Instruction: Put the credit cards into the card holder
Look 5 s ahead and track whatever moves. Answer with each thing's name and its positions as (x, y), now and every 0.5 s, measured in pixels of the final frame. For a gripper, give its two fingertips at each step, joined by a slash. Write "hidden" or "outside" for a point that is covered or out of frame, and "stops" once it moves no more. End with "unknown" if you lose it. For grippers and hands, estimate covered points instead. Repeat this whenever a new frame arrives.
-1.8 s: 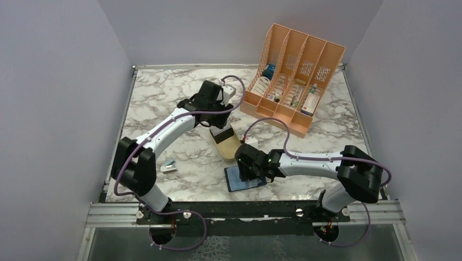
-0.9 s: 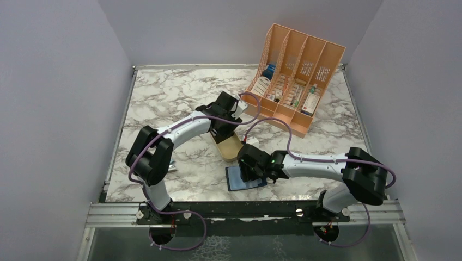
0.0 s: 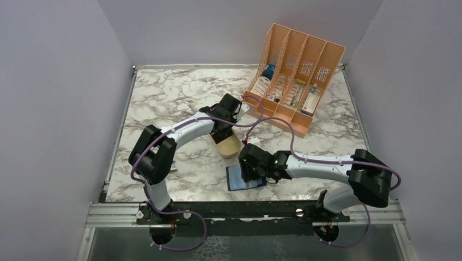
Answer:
black credit card: (223, 134) (223, 133) (225, 134) (233, 144) (239, 155) (241, 166) (243, 175) stops
robot's left gripper: (222, 128)/(222, 128) (225, 121)/(225, 121) (228, 120)/(228, 120) (230, 132)/(230, 132) (238, 155)/(238, 155) (244, 169)/(244, 169) (239, 171)/(239, 171) stops
robot's right gripper: (243, 176)/(252, 173) (243, 176)/(252, 173) (244, 173)/(251, 170) (252, 171)/(257, 170) (257, 172)/(260, 171) (260, 176)/(263, 175) (261, 177)/(264, 176) stops

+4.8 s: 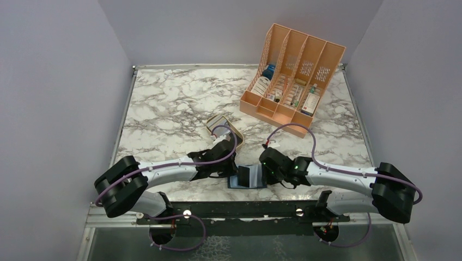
robot's right gripper: (263, 179)/(265, 178) (259, 174)/(262, 173) (254, 172)/(258, 172) (260, 178)/(263, 177) (260, 178)/(263, 178) (260, 178)/(263, 178) (261, 178)/(264, 178) (261, 179)/(264, 178) (259, 174)/(262, 174) (253, 172)/(256, 171) (257, 176)/(260, 176)

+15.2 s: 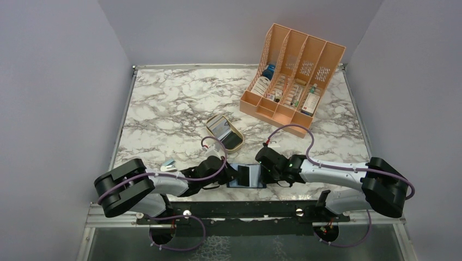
black credit card: (243, 175) (238, 172) (235, 169) (236, 170) (237, 171) (239, 171) (243, 171) (248, 168) stops
robot's left gripper: (240, 174)/(240, 174) (236, 171)/(236, 171) (231, 166)/(231, 166) (234, 170)/(234, 170) (234, 169)/(234, 169) (235, 169)/(235, 169) (228, 168)/(232, 167) (225, 177)/(225, 177) stops
robot's right gripper: (260, 179)/(262, 179) (250, 171)/(255, 171) (240, 169)/(248, 168) (237, 165)/(243, 164) (240, 163)/(245, 163) (243, 163)/(244, 163) (248, 163)/(248, 163) (253, 161)/(254, 161) stops

